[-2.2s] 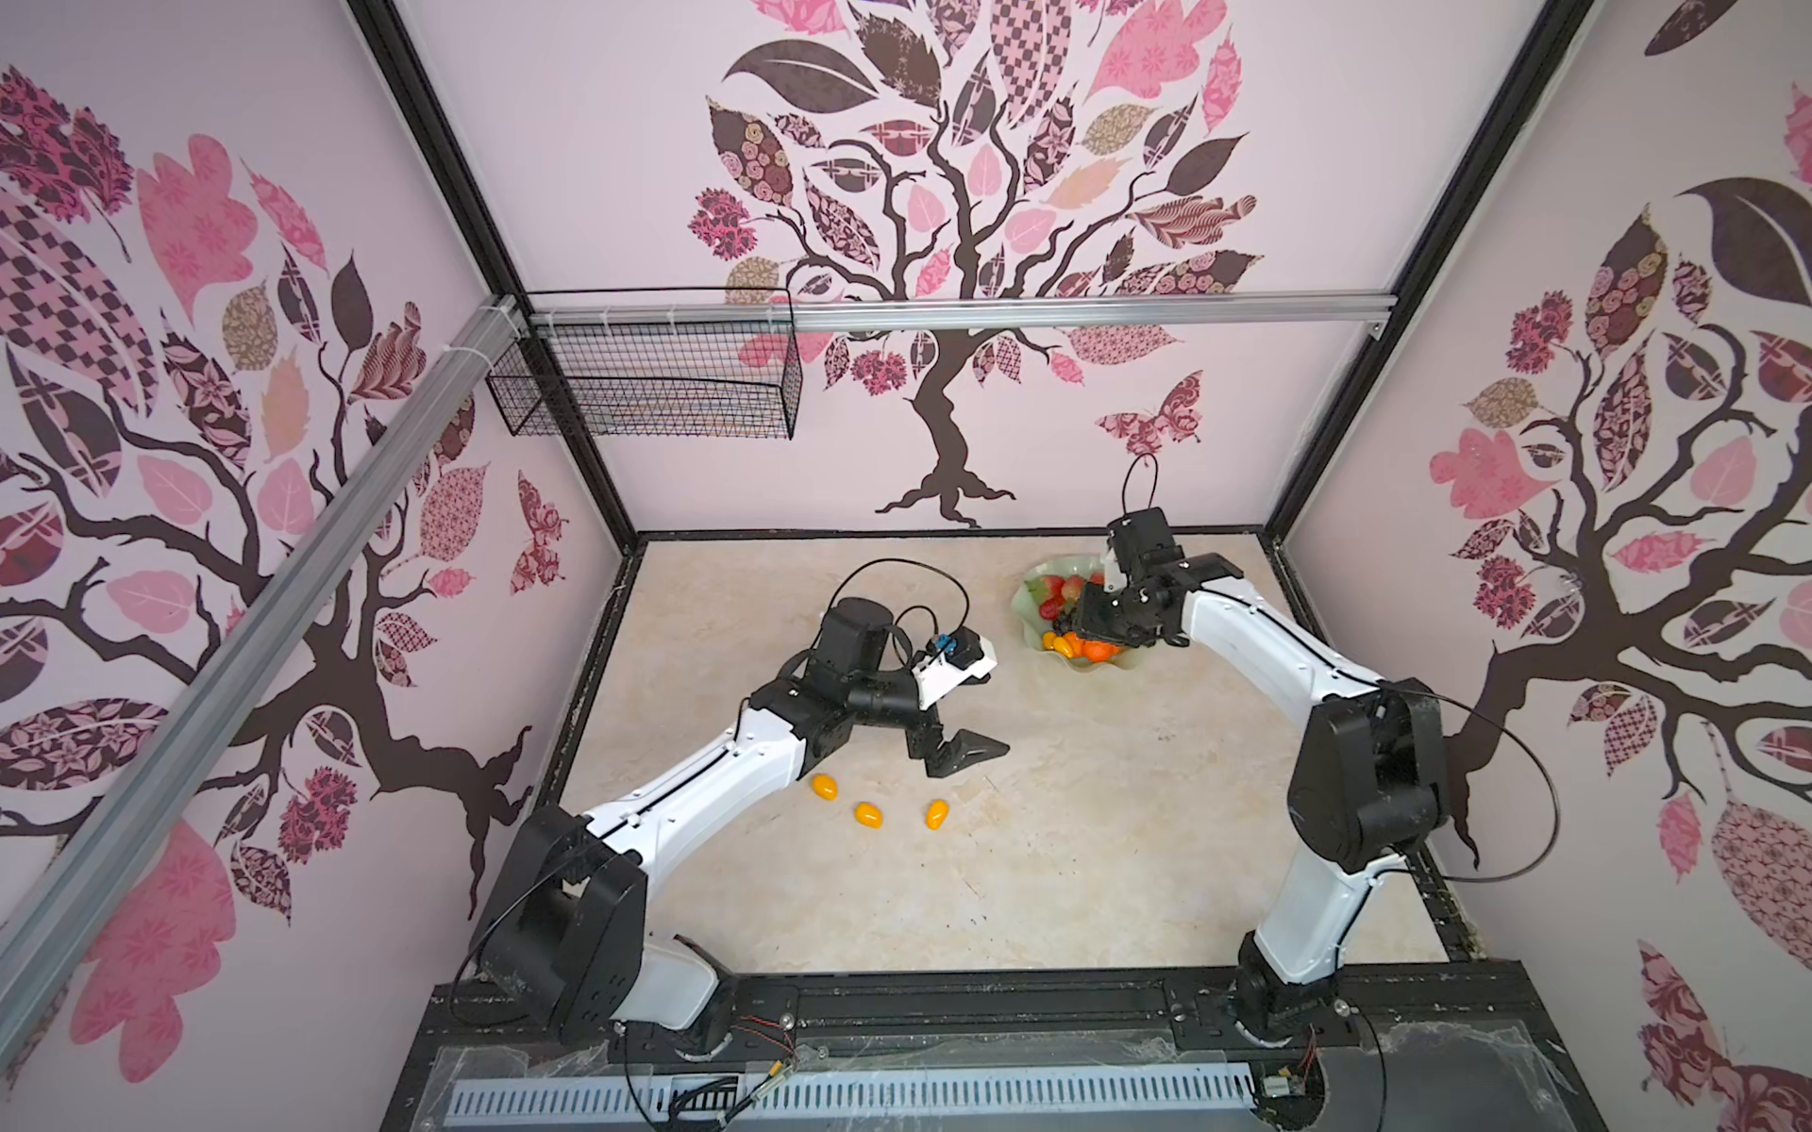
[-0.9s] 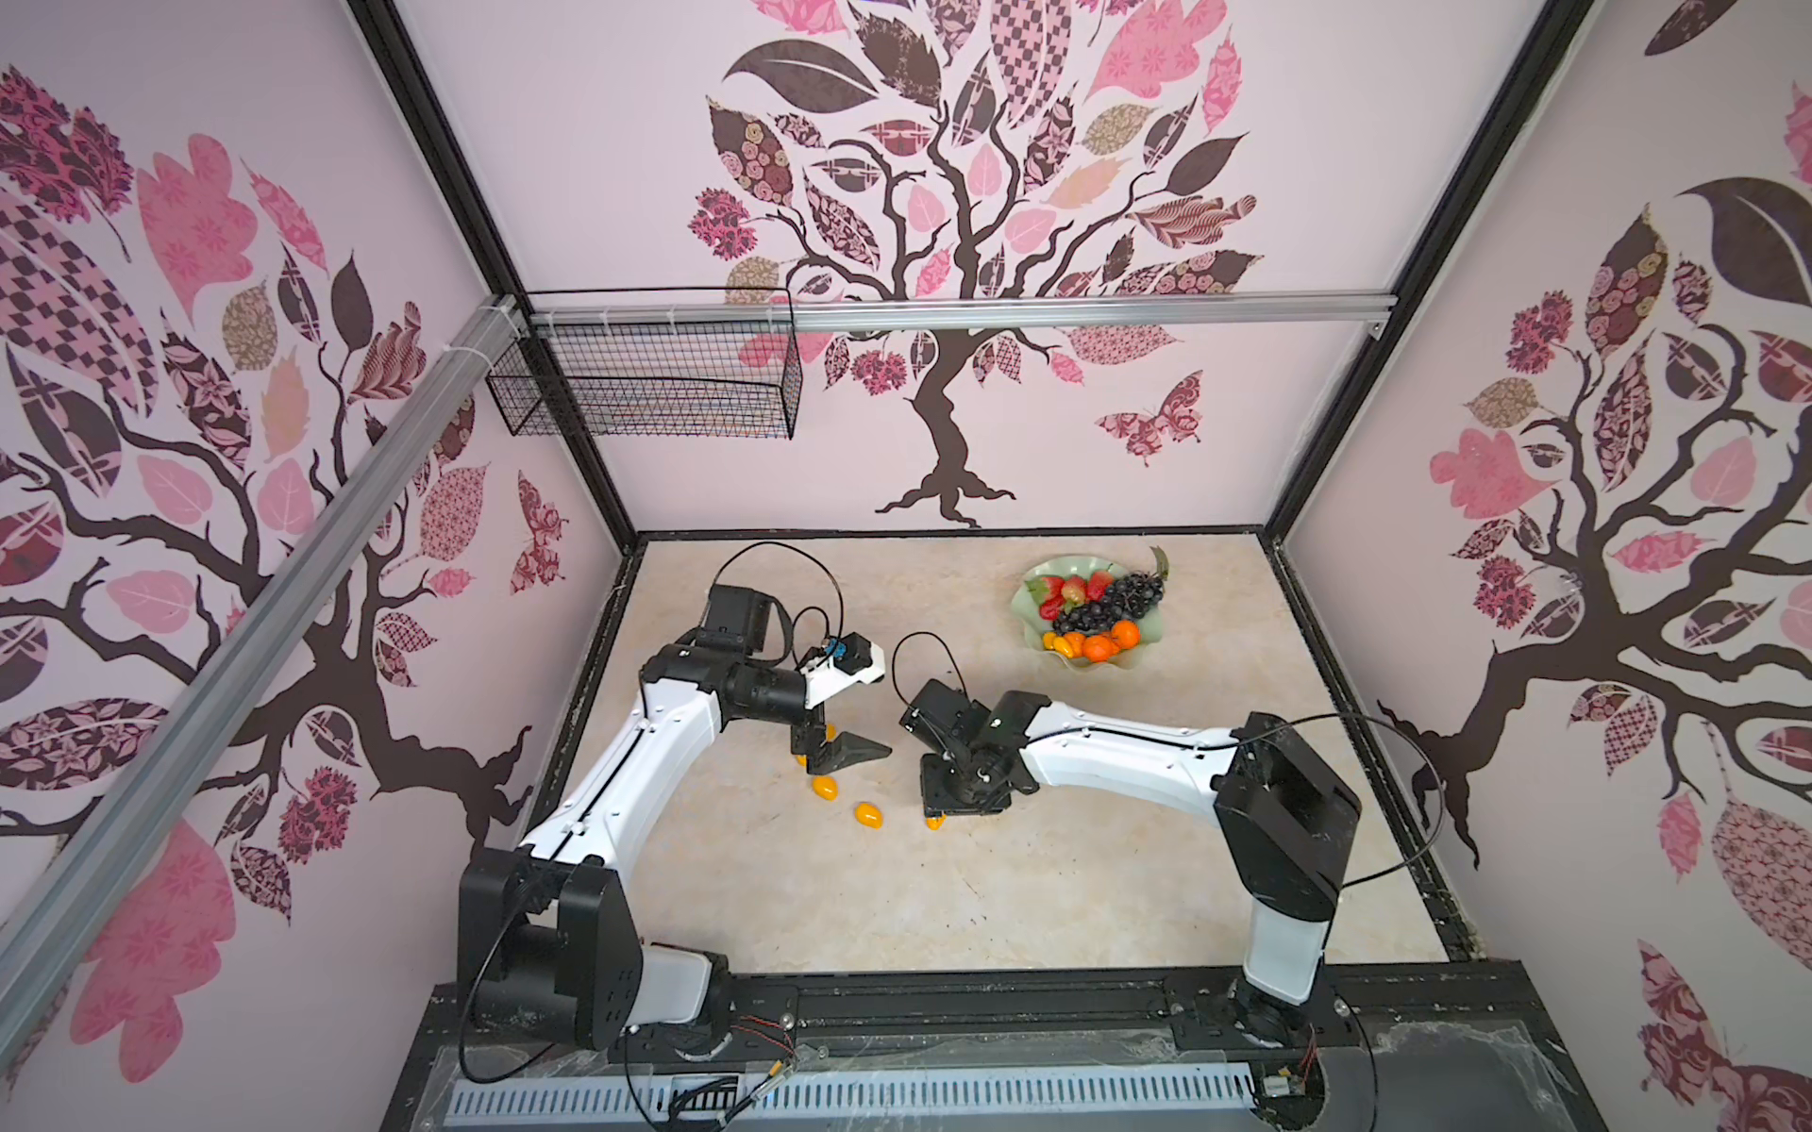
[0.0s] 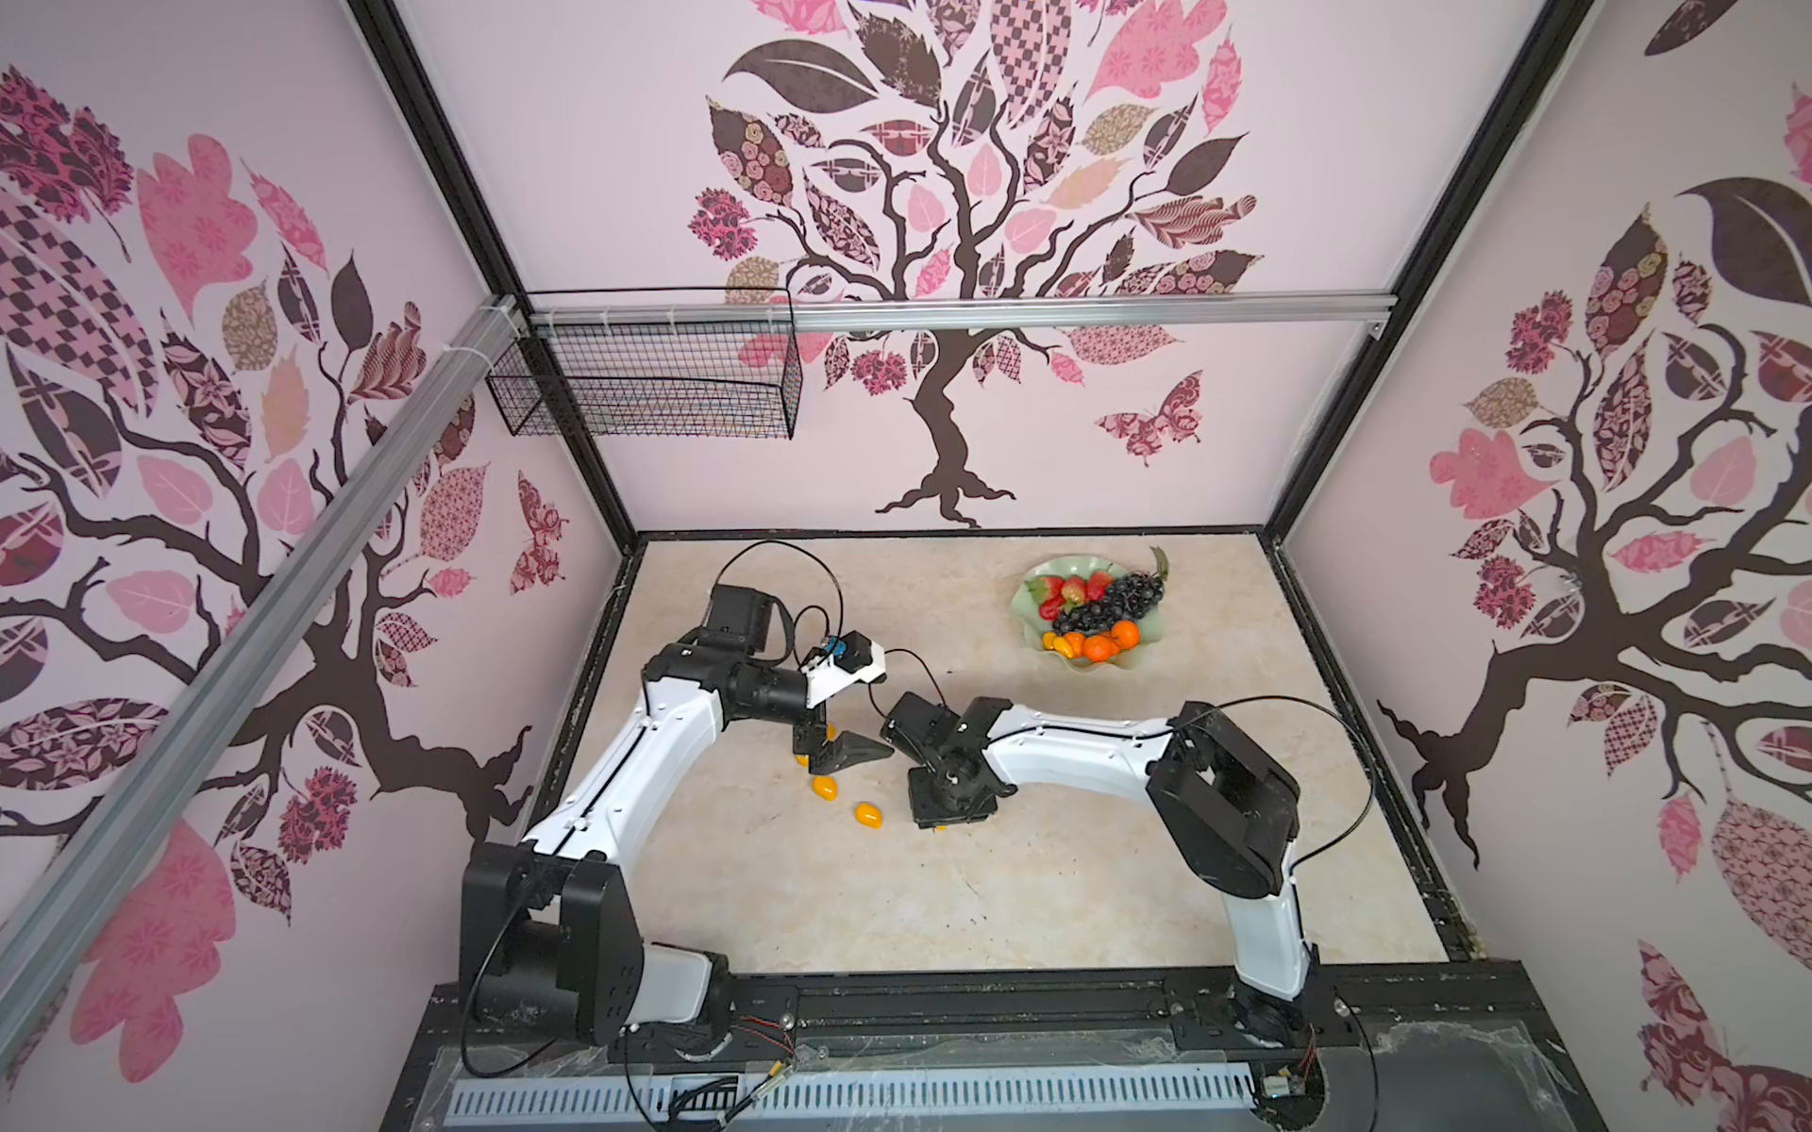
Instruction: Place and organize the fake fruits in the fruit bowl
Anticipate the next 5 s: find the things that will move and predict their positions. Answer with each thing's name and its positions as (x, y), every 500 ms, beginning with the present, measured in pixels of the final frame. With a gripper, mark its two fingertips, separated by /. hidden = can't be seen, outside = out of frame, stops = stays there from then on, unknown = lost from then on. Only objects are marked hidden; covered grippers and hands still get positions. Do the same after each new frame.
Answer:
small orange kumquat: (937, 812) hidden hidden hidden hidden hidden hidden (1065, 642) stops
robot's left gripper: (885, 680)/(891, 752) (885, 677)/(893, 747) (885, 673)/(895, 741) (900, 648)/(914, 717) (929, 630)/(954, 691) (928, 595)/(971, 634) (933, 605)/(980, 624) (951, 596)/(992, 601) (952, 599)/(994, 607) (947, 596)/(993, 617) (1006, 630)/(1050, 665)
robot's right gripper: (926, 816)/(954, 813) (930, 816)/(953, 813) (932, 813)/(950, 811) (965, 796)/(980, 796) (1043, 717)/(1057, 721) (1076, 634)/(1089, 639) (1046, 621)/(1057, 625) (1037, 629)/(1050, 634) (1038, 627)/(1056, 633) (1075, 612)/(1096, 618) (1168, 635)/(1186, 649)

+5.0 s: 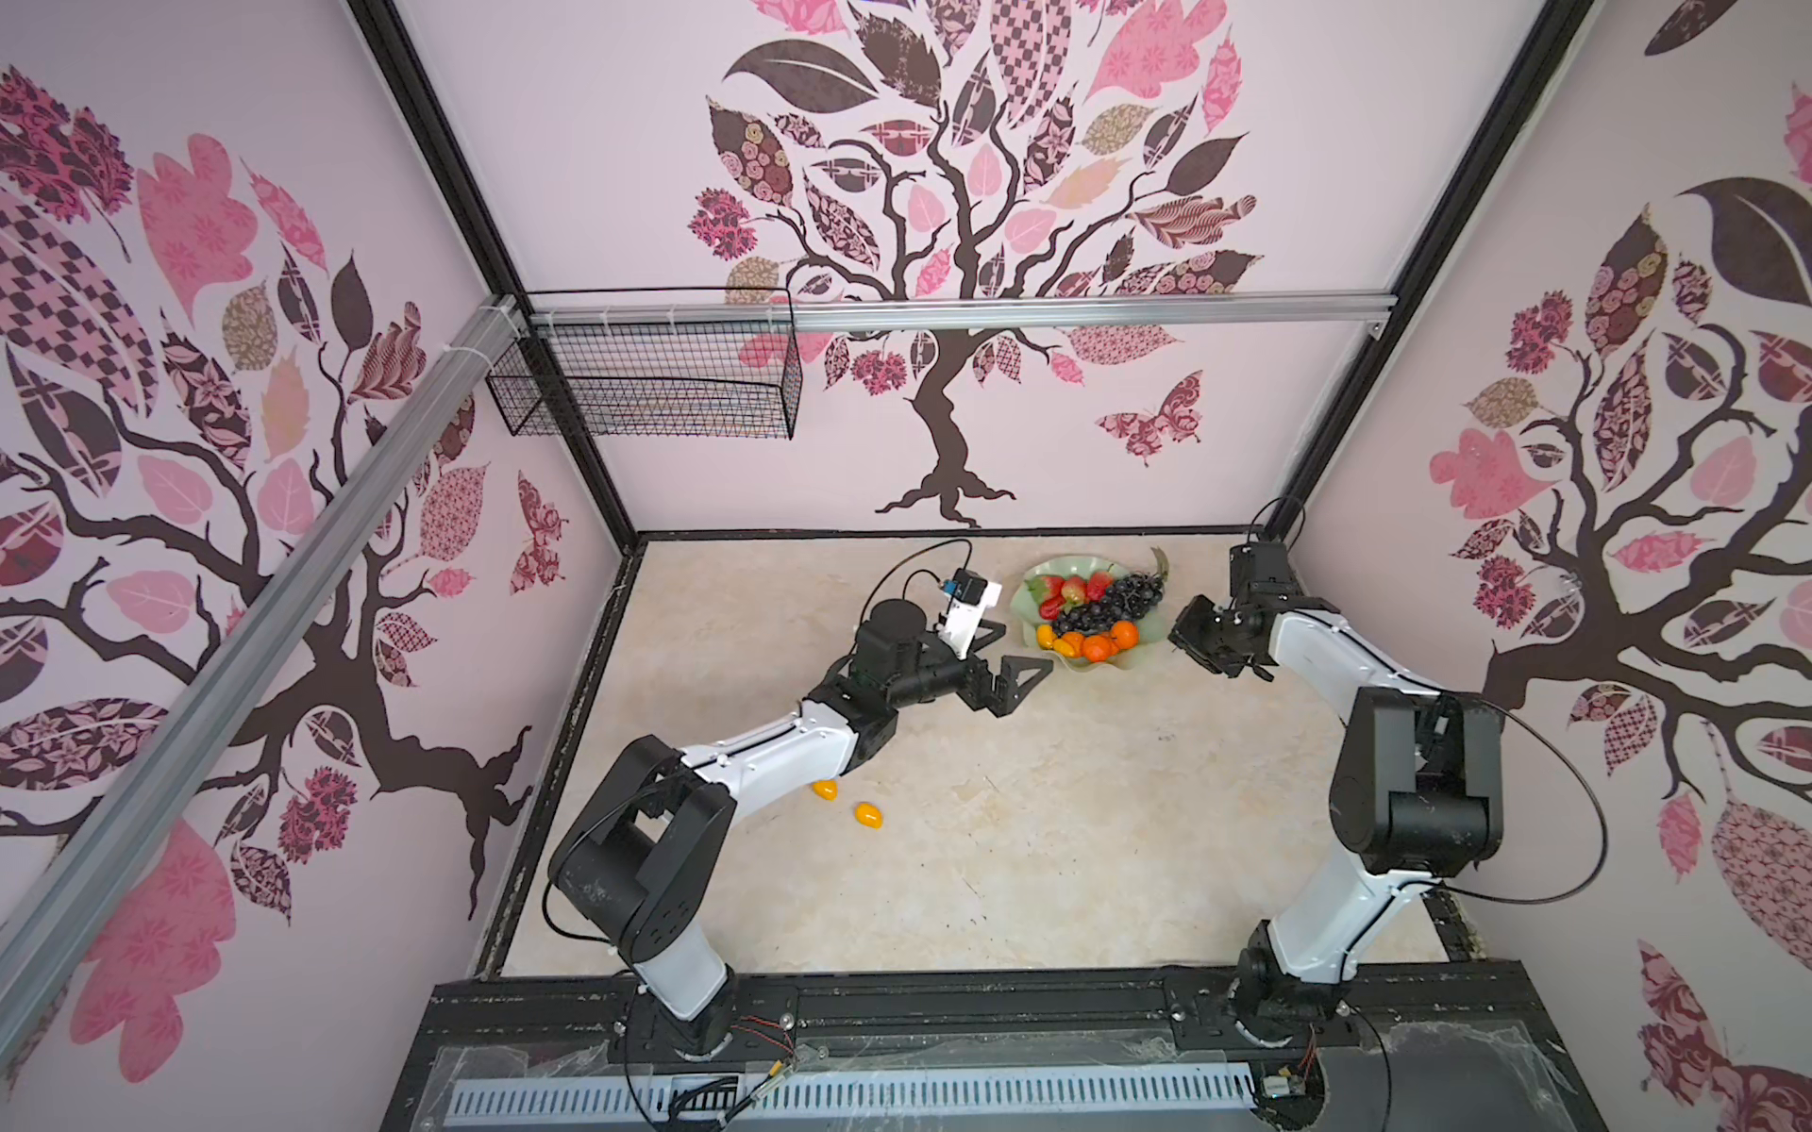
green bowl of fruit: (1087, 611) (1086, 611) (1085, 611) (1084, 611) (1049, 625) (1021, 644) (995, 664) (980, 676) stops
small orange kumquat: (1067, 645) (1066, 645) (1066, 645) (1065, 645) (1031, 662) (1005, 684) (980, 707) (965, 722) hidden hidden hidden
robot's left gripper: (1005, 630)/(1050, 665) (1023, 643)/(1066, 683) (1022, 646)/(1065, 687) (1019, 648)/(1063, 688) (1001, 636)/(1046, 672) (975, 621)/(1021, 651) (968, 620)/(1014, 655) (914, 619)/(931, 687) (808, 630)/(826, 703) (789, 644)/(809, 716) (790, 648)/(809, 719)
robot's right gripper: (1168, 635)/(1186, 649) (1158, 621)/(1173, 634) (1150, 637)/(1161, 647) (1145, 640)/(1152, 645) (1117, 647)/(1123, 651) (1059, 673)/(1065, 676) (1058, 671)/(1076, 678) (990, 682)/(1014, 681) (872, 807)/(896, 792) (867, 832)/(889, 817) (857, 825)/(878, 810)

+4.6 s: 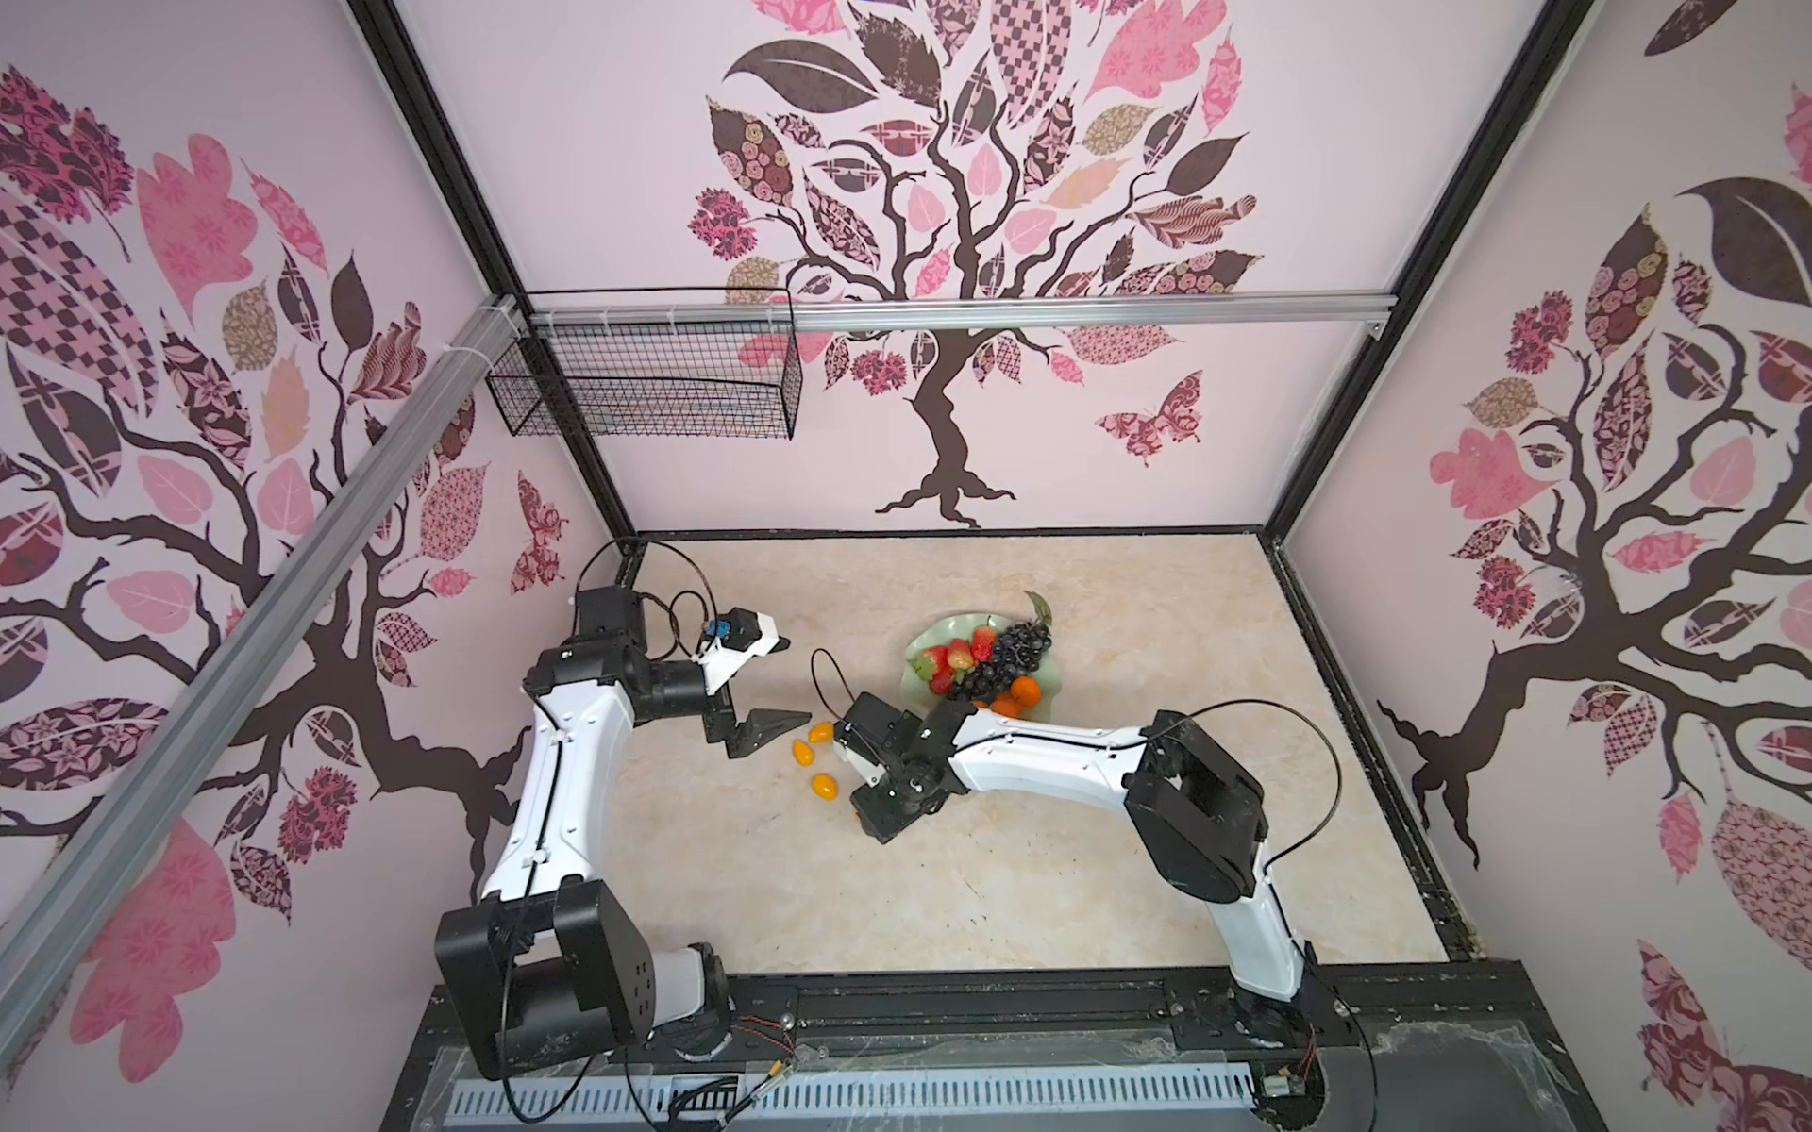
robot's left gripper: (789, 645)/(809, 717) (790, 649)/(809, 719) (791, 649)/(810, 720) (791, 648)/(810, 719) (791, 646)/(810, 717) (796, 628)/(814, 700) (879, 644)/(887, 720) (904, 668)/(911, 737) (906, 674)/(912, 743) (905, 677)/(911, 746) (860, 655)/(872, 726)
robot's right gripper: (865, 831)/(887, 815) (859, 826)/(879, 811) (860, 825)/(882, 808) (852, 817)/(871, 802) (860, 805)/(876, 795) (882, 745)/(899, 739) (963, 699)/(980, 697) (964, 692)/(981, 691) (959, 704)/(977, 702) (956, 704)/(978, 702) (934, 701)/(959, 695)

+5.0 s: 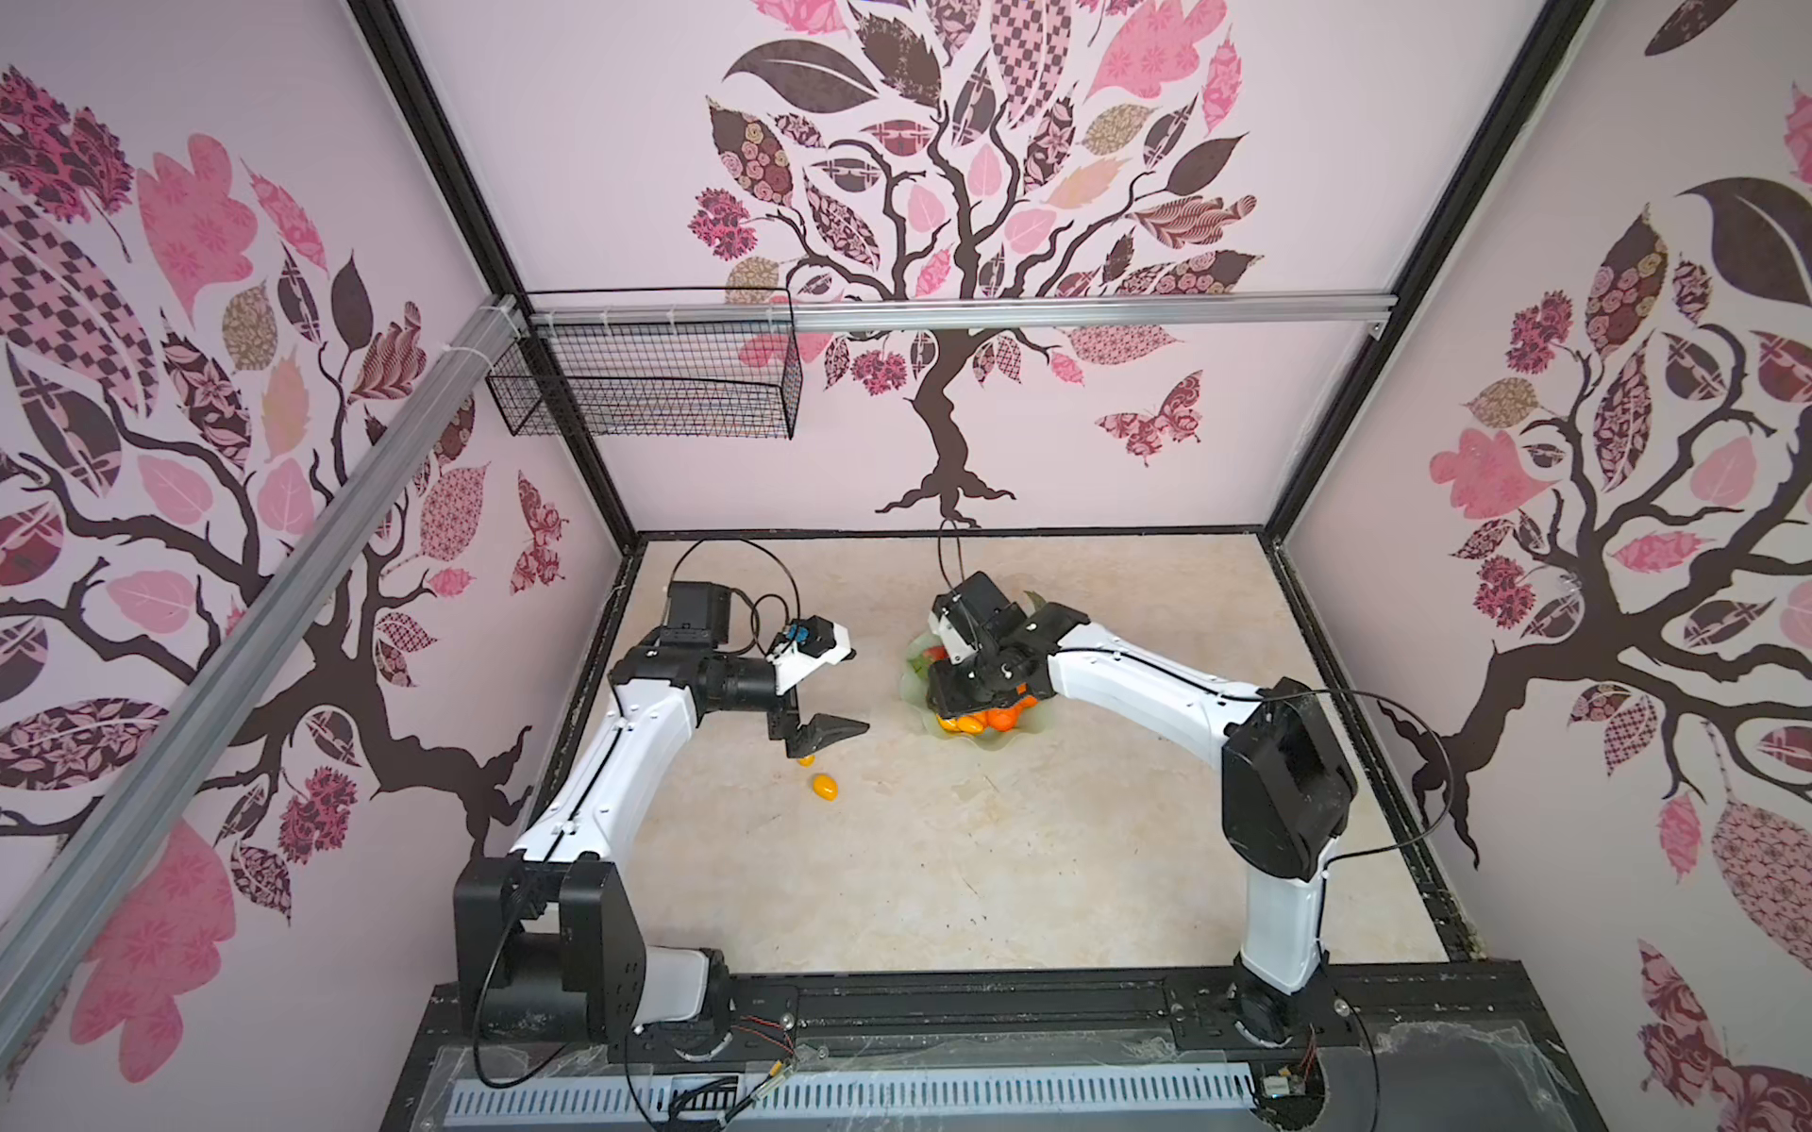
small orange kumquat: (824, 787) (824, 787) (824, 787) hidden hidden hidden hidden hidden hidden hidden (988, 733)
robot's left gripper: (855, 656)/(867, 728) (792, 663)/(812, 730) (783, 665)/(804, 733) (785, 662)/(805, 731) (784, 660)/(805, 727) (782, 658)/(805, 724) (783, 639)/(806, 707) (835, 629)/(851, 700) (889, 654)/(898, 728) (910, 672)/(915, 747) (909, 672)/(914, 747)
robot's right gripper: (927, 705)/(953, 699) (835, 758)/(860, 746) (816, 788)/(841, 776) (814, 800)/(839, 788) (810, 797)/(834, 784) (815, 796)/(833, 786) (820, 778)/(837, 771) (889, 730)/(907, 726) (962, 719)/(978, 717) (980, 722)/(998, 719) (980, 720)/(1002, 717)

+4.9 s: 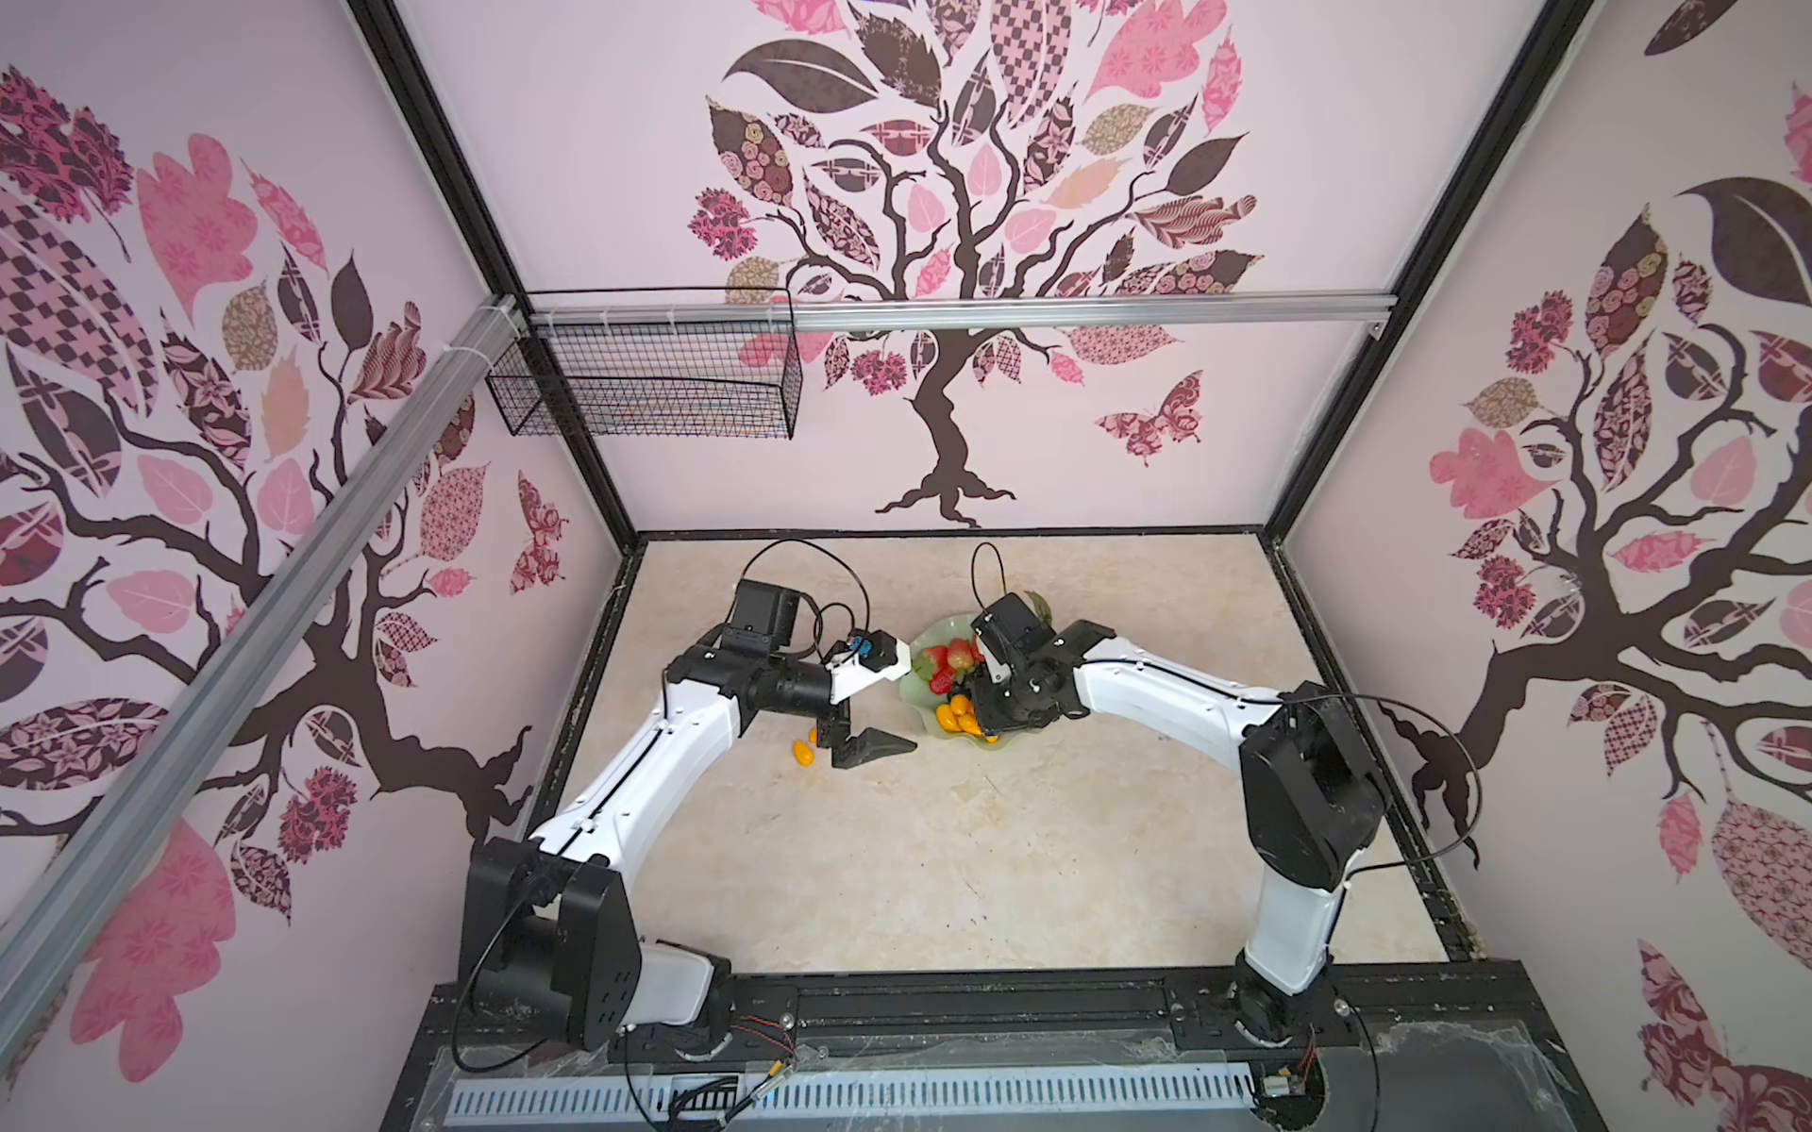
robot's left gripper: (909, 672)/(915, 747) (890, 665)/(898, 740) (864, 651)/(878, 723) (825, 632)/(847, 701) (784, 623)/(813, 687) stops
robot's right gripper: (980, 721)/(1002, 717) (971, 714)/(994, 711) (917, 689)/(941, 683) (871, 699)/(895, 693) (822, 707)/(847, 700) (816, 728)/(842, 719) (801, 726)/(832, 716) (801, 733)/(833, 722) stops

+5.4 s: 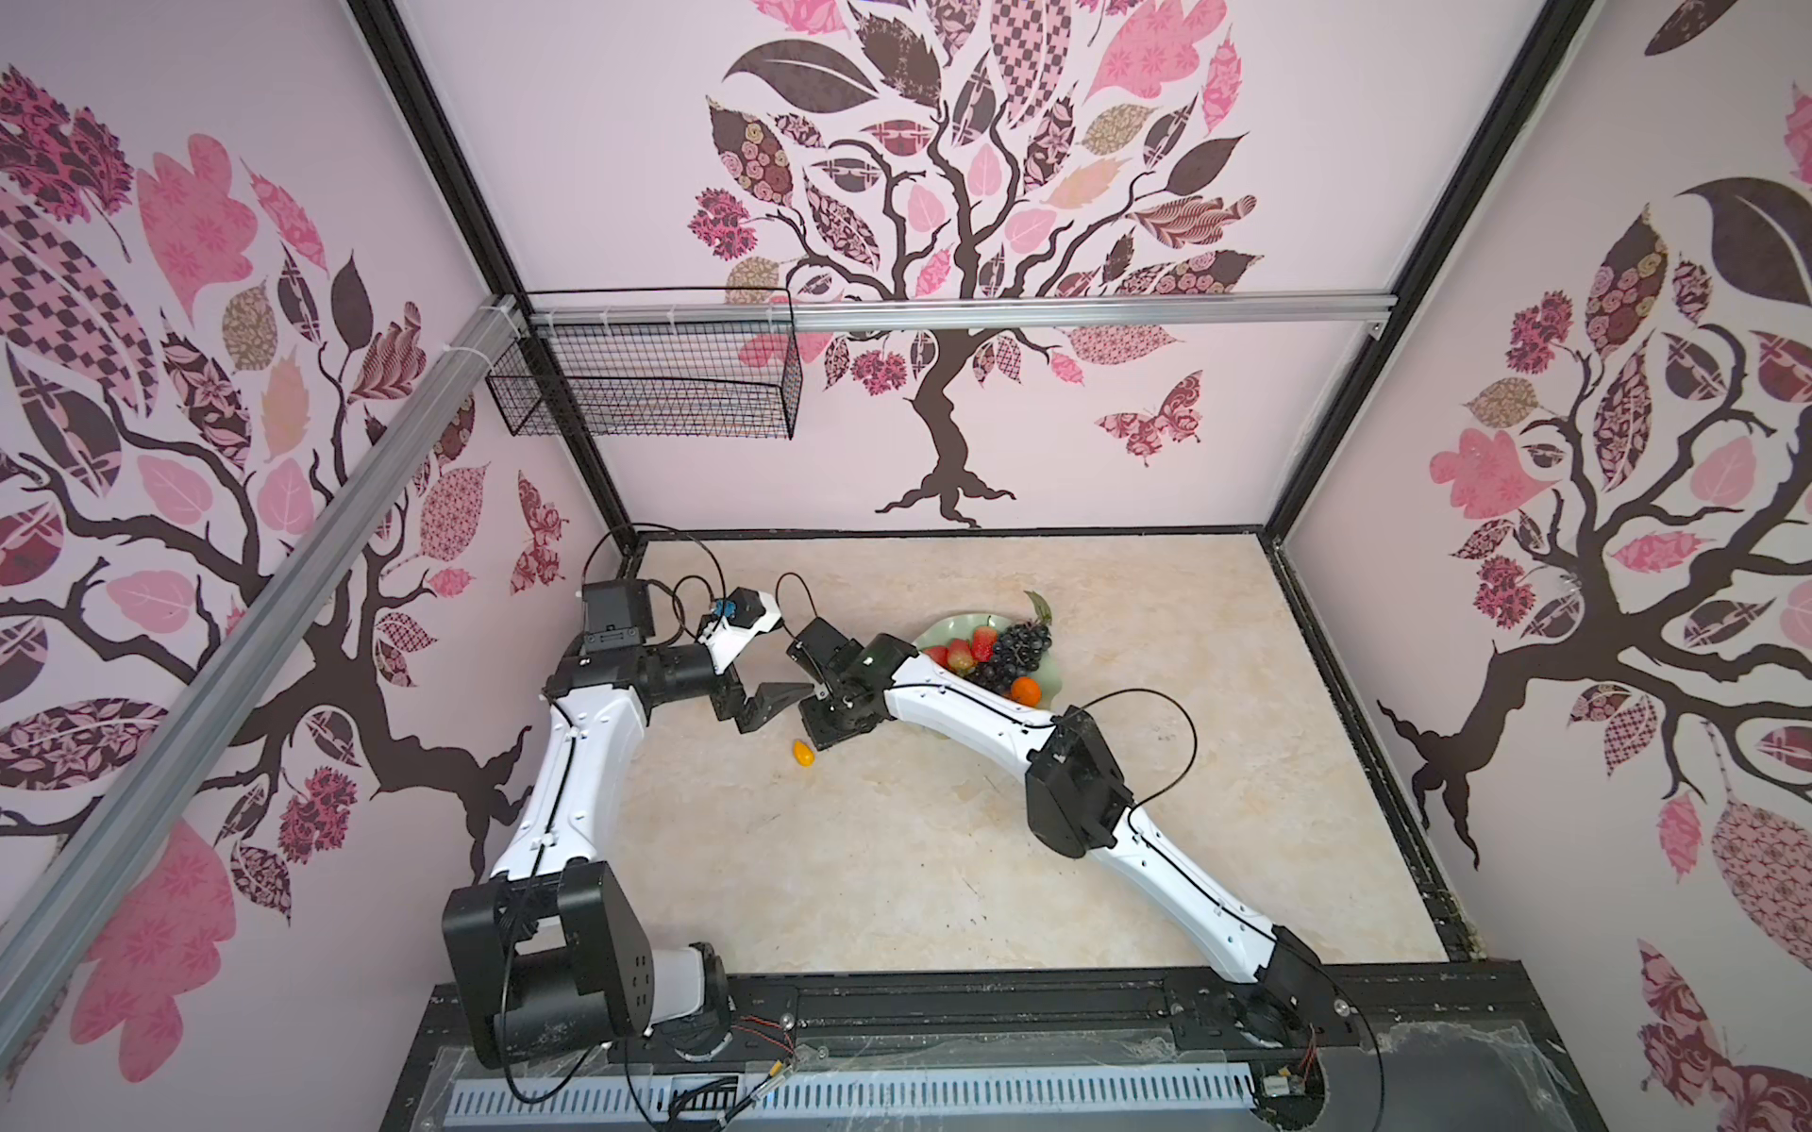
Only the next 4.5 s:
robot's left gripper: (783, 623)/(811, 687) (784, 623)/(812, 687) (784, 623)/(812, 687) (776, 621)/(806, 684) (772, 618)/(803, 680) (772, 618)/(803, 679) (772, 618)/(803, 679) (771, 618)/(803, 679) (776, 614)/(805, 676) (831, 624)/(851, 692)
robot's right gripper: (813, 737)/(838, 727) (814, 733)/(835, 724) (831, 727)/(853, 719) (815, 710)/(842, 699) (807, 727)/(837, 713) (810, 732)/(839, 718) (810, 734)/(836, 722) (813, 732)/(831, 724) (820, 723)/(835, 717) (878, 676)/(894, 672)

